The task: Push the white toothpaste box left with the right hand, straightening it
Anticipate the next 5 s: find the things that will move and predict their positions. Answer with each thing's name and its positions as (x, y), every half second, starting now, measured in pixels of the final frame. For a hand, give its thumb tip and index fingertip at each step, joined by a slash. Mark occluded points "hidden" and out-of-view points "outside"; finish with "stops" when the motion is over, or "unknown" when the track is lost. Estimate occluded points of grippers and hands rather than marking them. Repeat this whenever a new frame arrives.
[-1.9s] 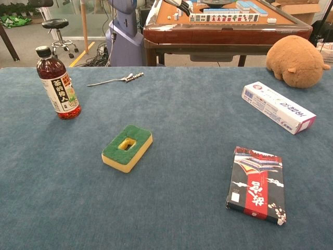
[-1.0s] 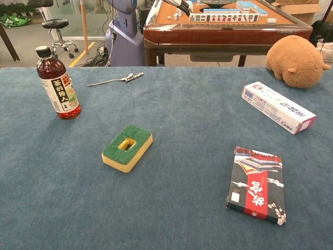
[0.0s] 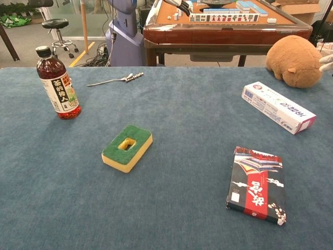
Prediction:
white toothpaste box: (278, 107) (278, 107) (273, 108) (267, 110) (256, 113) (250, 117) (249, 117) (236, 118) (220, 116) (205, 116) (202, 116)
right robot hand: (332, 71)/(319, 61) (318, 89)/(297, 82) (304, 95)/(282, 89) (295, 100)/(272, 95) (284, 105)/(261, 99) (284, 108)/(258, 102) (290, 110)/(261, 104) (278, 114)/(249, 108) (259, 115)/(231, 108) (242, 115)/(215, 109) (262, 94)/(235, 87)

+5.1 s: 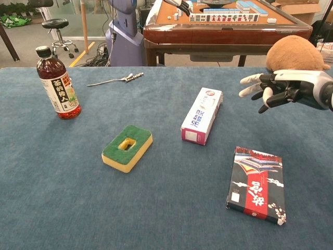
white toothpaste box: (202, 116) (202, 116) (202, 116) (202, 116) (201, 118) (198, 123) (194, 132) (190, 141) (181, 153) (178, 158) (177, 159)
right robot hand: (268, 89)/(240, 82) (252, 78)/(231, 72) (234, 76)/(216, 71) (230, 79)/(213, 74) (229, 84)/(212, 80) (227, 89)/(209, 85) (229, 94)/(207, 91) (229, 100)/(205, 96) (222, 106)/(195, 102) (227, 98)/(198, 95) (275, 86)/(242, 74)

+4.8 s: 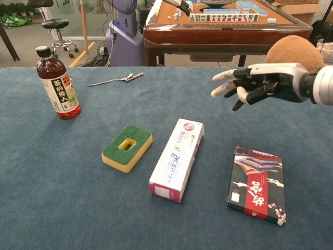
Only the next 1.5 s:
right robot hand: (240, 89)/(212, 79) (326, 82)/(287, 66) outside outside

